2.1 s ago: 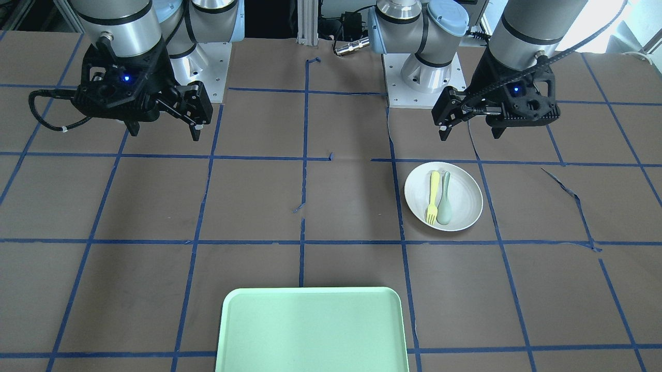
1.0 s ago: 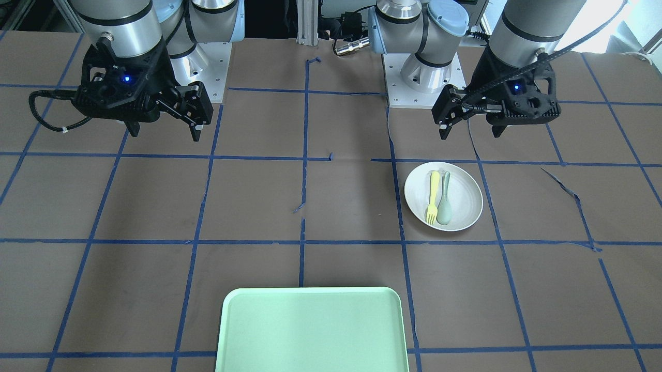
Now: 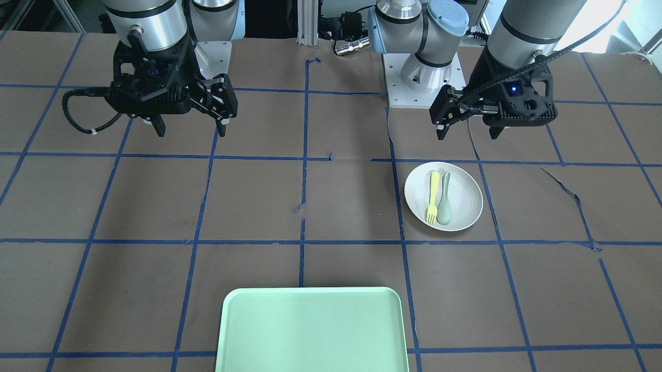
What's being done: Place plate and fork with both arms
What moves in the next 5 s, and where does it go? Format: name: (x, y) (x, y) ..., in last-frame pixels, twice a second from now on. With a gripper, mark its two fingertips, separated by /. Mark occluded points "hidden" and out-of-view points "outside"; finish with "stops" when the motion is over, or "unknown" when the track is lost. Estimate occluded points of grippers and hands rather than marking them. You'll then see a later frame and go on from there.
white round plate: (444, 196) (444, 196) (444, 196) (444, 196) (444, 196) (444, 196) (444, 196) (444, 200) (444, 205) (441, 215) (414, 250)
yellow plastic fork: (432, 197) (432, 197) (432, 197) (432, 197) (432, 197) (432, 197) (432, 197) (433, 201) (434, 207) (430, 217) (403, 251)
pale green spoon: (445, 200) (445, 200) (445, 200) (445, 200) (445, 200) (445, 200) (445, 200) (445, 204) (446, 209) (443, 219) (418, 252)
robot's left gripper: (489, 136)/(440, 137) (489, 136)/(441, 137) (508, 155)/(461, 151) (524, 192)/(486, 188) (507, 201)/(474, 198) (494, 198)/(473, 197) (484, 197)/(475, 197) (480, 197)/(476, 197) (481, 198)/(479, 198) (483, 209)/(481, 209) (465, 239)/(464, 238)

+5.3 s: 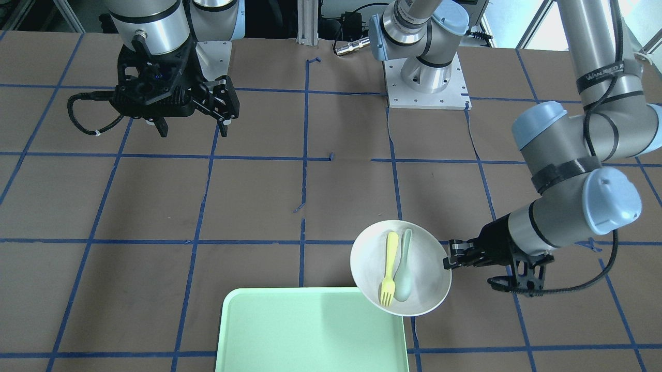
white round plate: (400, 268) (360, 301) (322, 333) (318, 341) stops
yellow plastic fork: (389, 269) (350, 303) (313, 336) (309, 344) (310, 346) stops
pale green spoon: (404, 269) (365, 303) (328, 335) (324, 343) (326, 342) stops
robot's left gripper: (448, 262)/(446, 262) (403, 304)/(402, 304) (372, 335)/(370, 334) (365, 343)/(363, 343) (376, 340)/(354, 338) (427, 296)/(382, 293) (460, 211)/(410, 209) (450, 159)/(398, 158) (442, 136)/(391, 135) stops
robot's right gripper: (223, 134)/(169, 134) (223, 134)/(169, 134) (223, 134)/(169, 134) (223, 134)/(168, 134) (222, 134)/(167, 134) (221, 134)/(167, 134) (221, 134)/(167, 134) (221, 134)/(167, 134) (223, 138)/(169, 138) (259, 201)/(207, 201) (304, 302)/(254, 306)

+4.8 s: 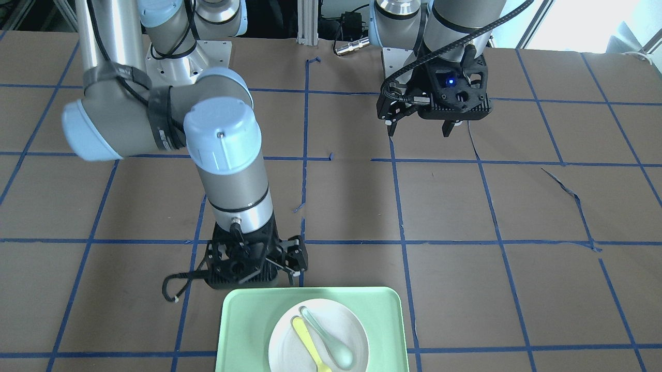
robot's right gripper: (289, 277)/(239, 279) (334, 322)/(289, 338) (336, 312)/(299, 339) (333, 317)/(301, 346) (323, 331)/(299, 352) (320, 340)/(297, 360) (318, 338)/(297, 356) (316, 339)/(298, 354) (311, 343)/(300, 352) (312, 342)/(298, 353) (307, 344)/(297, 352)

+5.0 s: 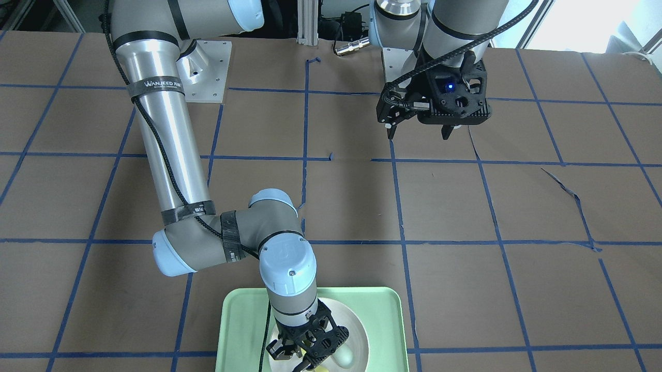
yellow plastic fork: (312, 348) (297, 347) (279, 345) (258, 344) (246, 343) stops
robot's right gripper: (307, 344)/(297, 352) (302, 340)/(293, 346) (260, 322)/(249, 325) (254, 323)/(243, 324) (255, 334)/(234, 335) (253, 328)/(206, 333) (235, 246)/(183, 253) (218, 166)/(161, 171) (213, 141)/(155, 145) (212, 118)/(155, 122) (211, 113)/(156, 117)

